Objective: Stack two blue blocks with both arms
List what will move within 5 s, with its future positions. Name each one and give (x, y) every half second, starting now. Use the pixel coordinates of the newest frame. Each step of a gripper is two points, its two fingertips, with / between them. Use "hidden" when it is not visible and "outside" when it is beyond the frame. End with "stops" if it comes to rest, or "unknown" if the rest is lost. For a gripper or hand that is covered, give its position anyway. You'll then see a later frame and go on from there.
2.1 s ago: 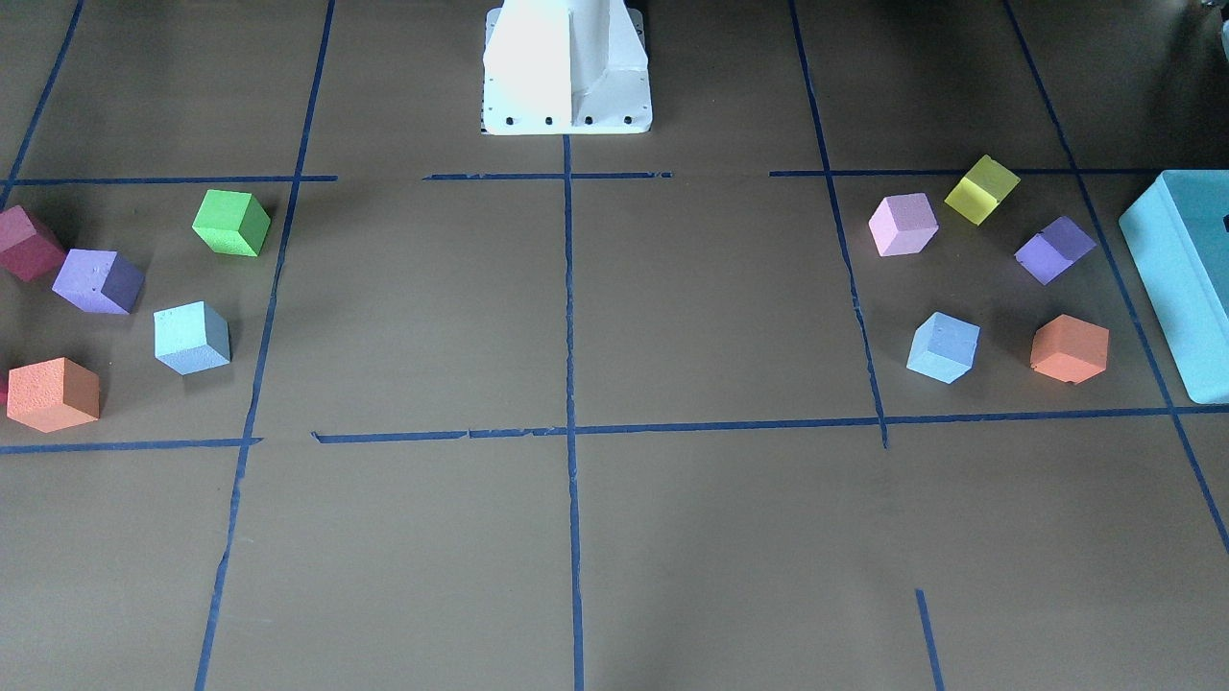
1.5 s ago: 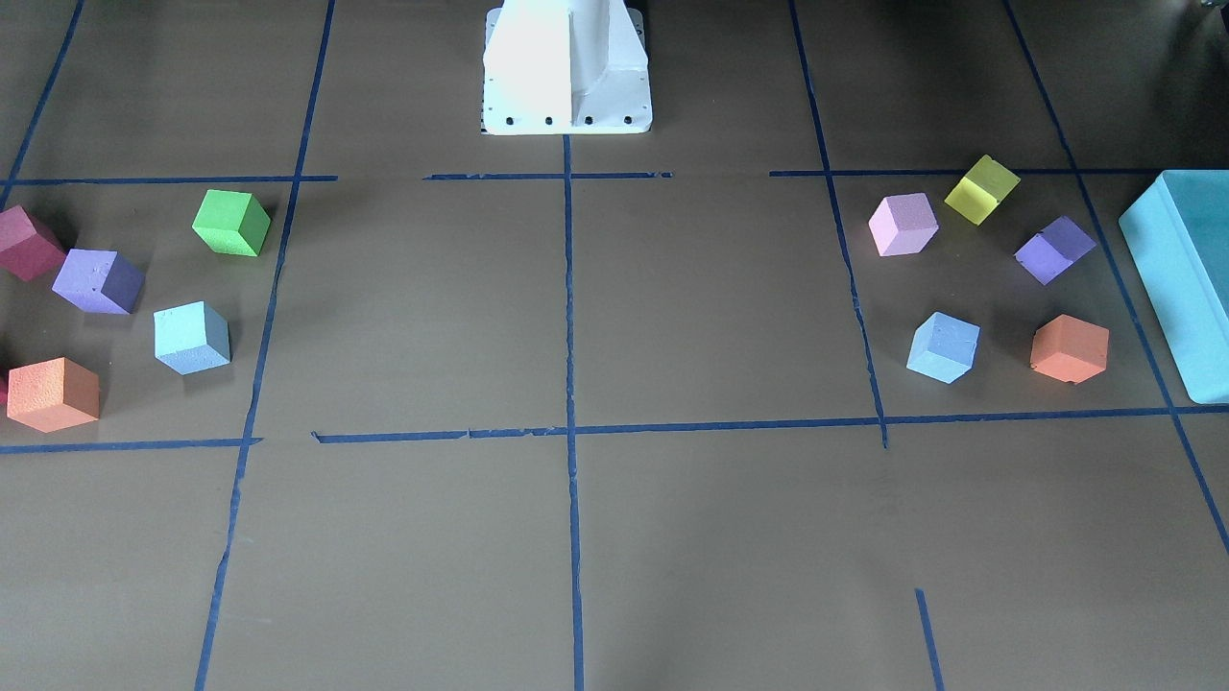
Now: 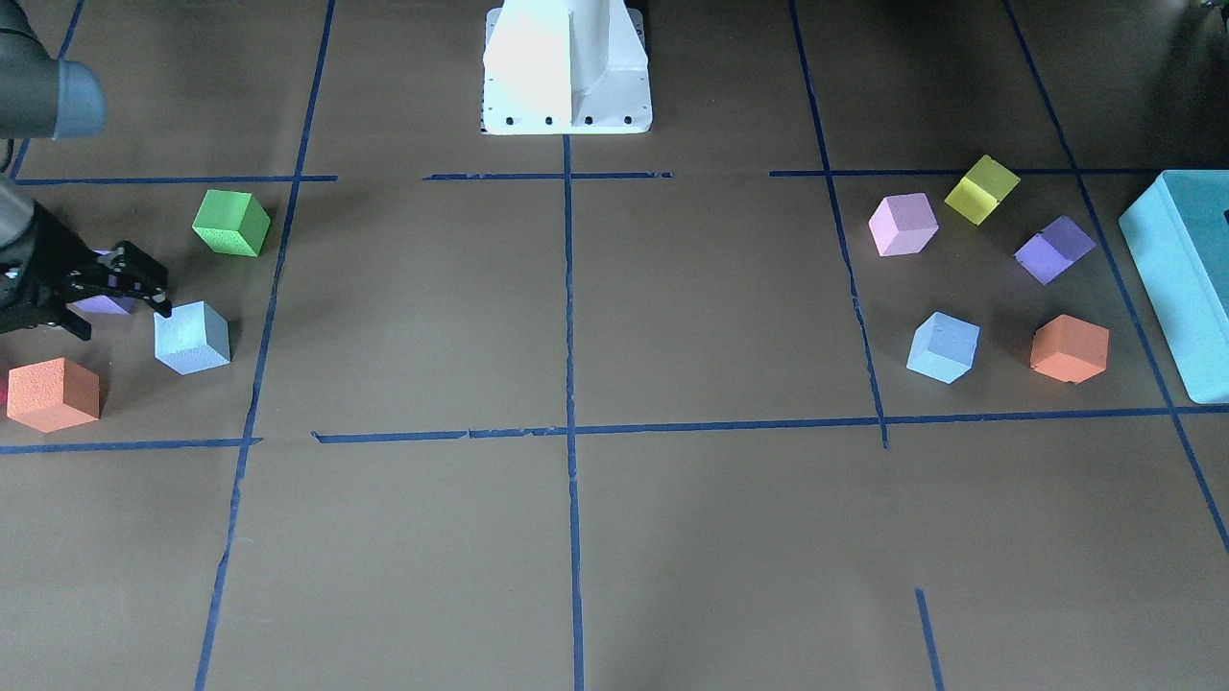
light blue block: (192, 338) (192, 338) (192, 338) (203, 336) (225, 332) (247, 328) (354, 332) (463, 336) (571, 339) stops
robot's right gripper: (158, 312)/(82, 334) (224, 318)/(151, 338) (216, 328)/(141, 346) (231, 330)/(162, 346) (224, 338)/(178, 348) (275, 321)/(230, 334) (467, 321)/(423, 329) (583, 332)/(540, 335) (600, 339)/(559, 339) (588, 337)/(548, 336) (585, 337)/(544, 335)

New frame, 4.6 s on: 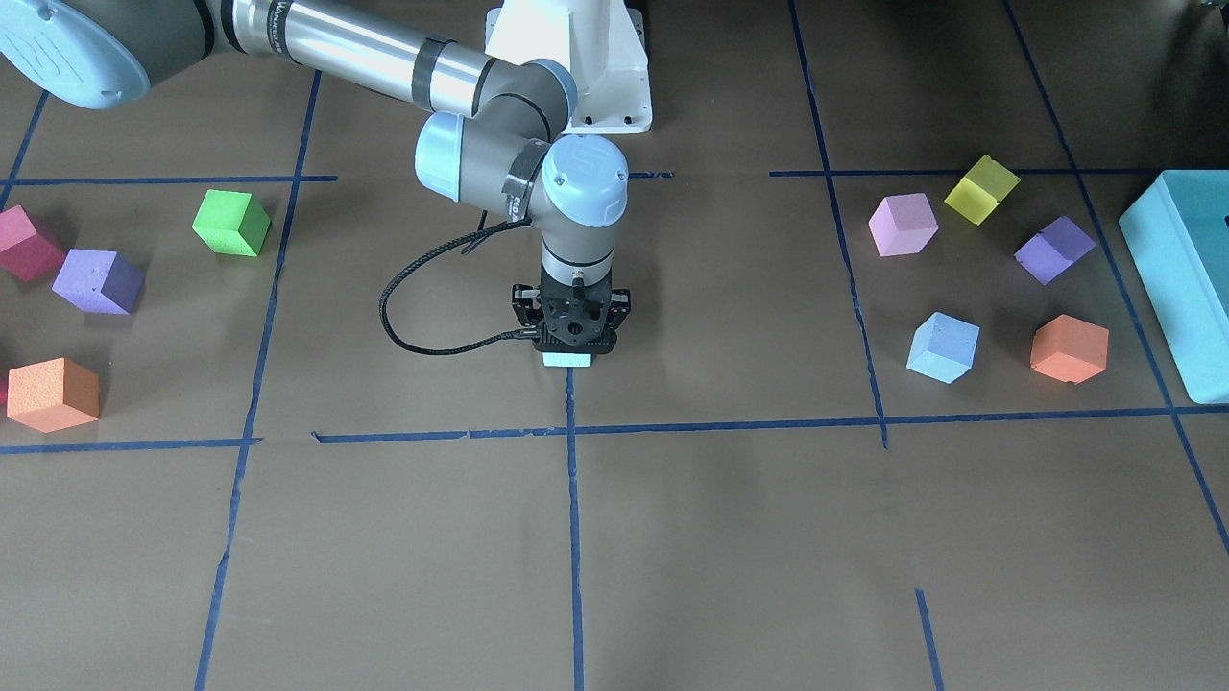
robot's left gripper: outside outside/(1226, 221) outside/(1225, 220) outside/(1225, 220) outside/(1225, 214) outside/(1173, 250) (1101, 306)/(1035, 286) (1035, 353)/(969, 324) (997, 360)/(933, 331) (1006, 360)/(941, 334) (992, 359)/(927, 334)
robot's right gripper: (587, 337)/(546, 335) (585, 336)/(545, 335) (587, 334)/(547, 333) (604, 326)/(540, 326) (608, 273)/(532, 275) (464, 236)/(375, 239) (247, 270)/(149, 275) (149, 282)/(47, 291) (142, 292)/(40, 300) stops

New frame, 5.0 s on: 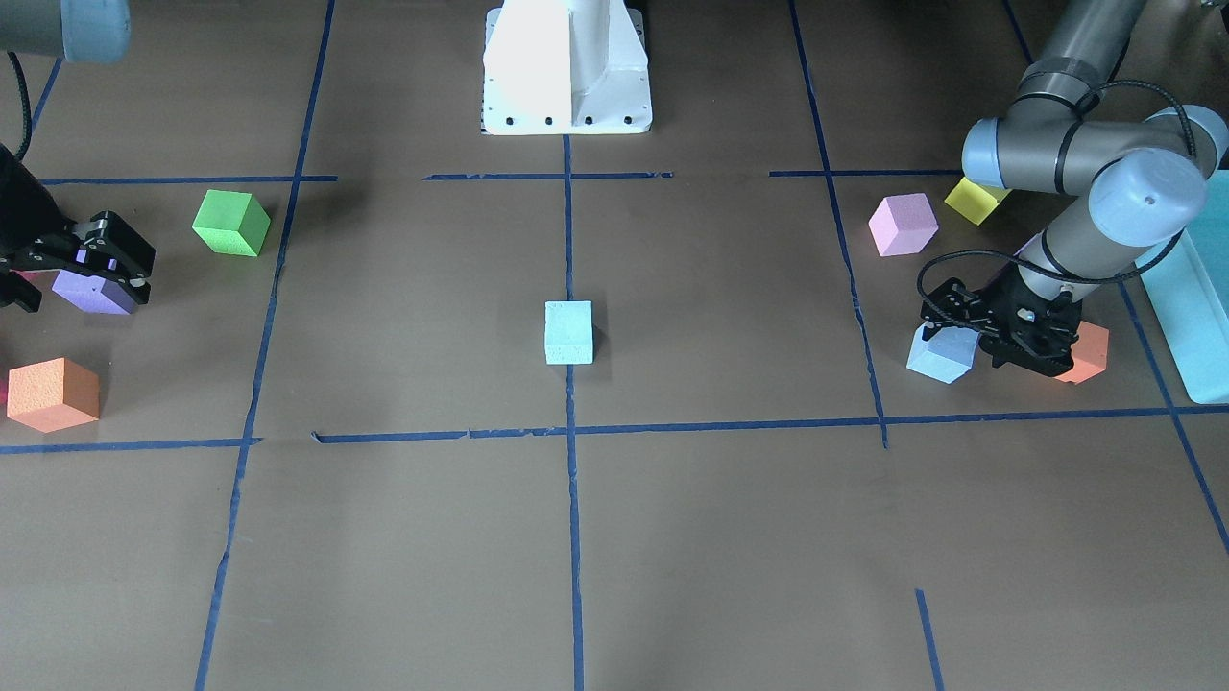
light blue block: (943, 347) (943, 347) (922, 344) (859, 336) (795, 327) (724, 312) (646, 292) (615, 295) (591, 301) (568, 307) hidden
robot's left gripper: (991, 359)/(927, 334) (979, 358)/(916, 335) (964, 363)/(909, 343) (933, 356)/(897, 343) (842, 345)/(802, 336) (710, 305)/(668, 301) (618, 299)/(576, 298) (594, 300)/(554, 300) (590, 310)/(549, 310) (590, 318)/(550, 318) (587, 320)/(547, 320)
robot's right gripper: (142, 295)/(41, 303) (144, 298)/(43, 305) (145, 297)/(45, 305) (145, 296)/(45, 304) (136, 295)/(36, 304) (93, 293)/outside stops

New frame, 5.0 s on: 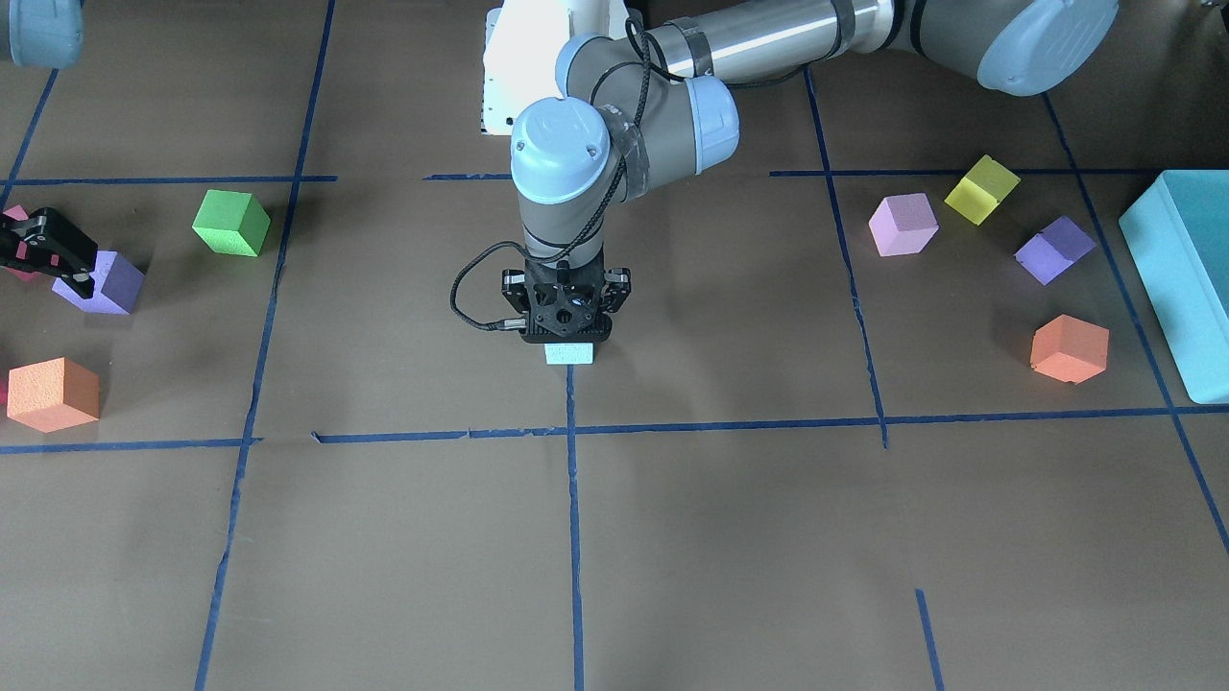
robot's left gripper: (587, 320)/(547, 320) (585, 317)/(546, 318) (584, 317)/(545, 317) (586, 317)/(546, 318) (589, 319)/(548, 319) (604, 317)/(533, 317) (603, 294)/(527, 292) (678, 263)/(597, 259) (866, 282)/(784, 269) (1136, 296)/(1049, 285) outside/(1227, 279)
robot's right gripper: (86, 290)/outside (86, 291)/outside (86, 291)/outside (85, 291)/outside (85, 292)/outside (85, 291)/outside (85, 291)/outside (84, 292)/outside (68, 292)/outside outside outside

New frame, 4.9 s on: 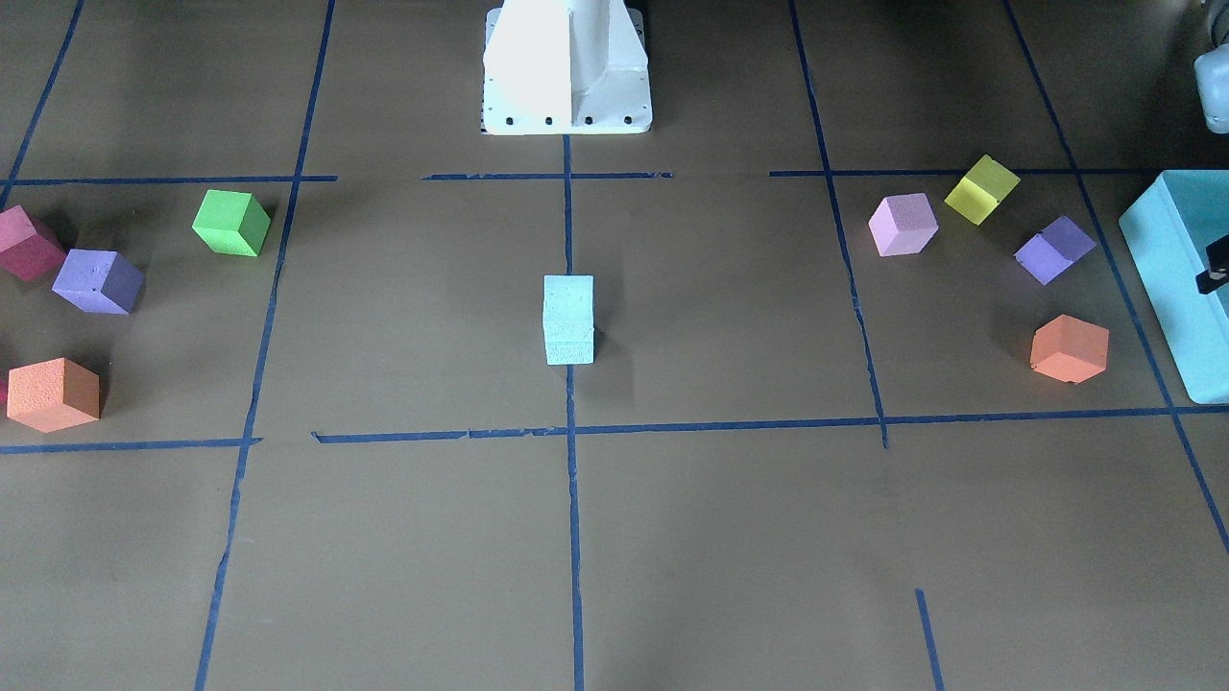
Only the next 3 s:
robot's left gripper: outside/(1199, 282) outside outside outside outside outside outside

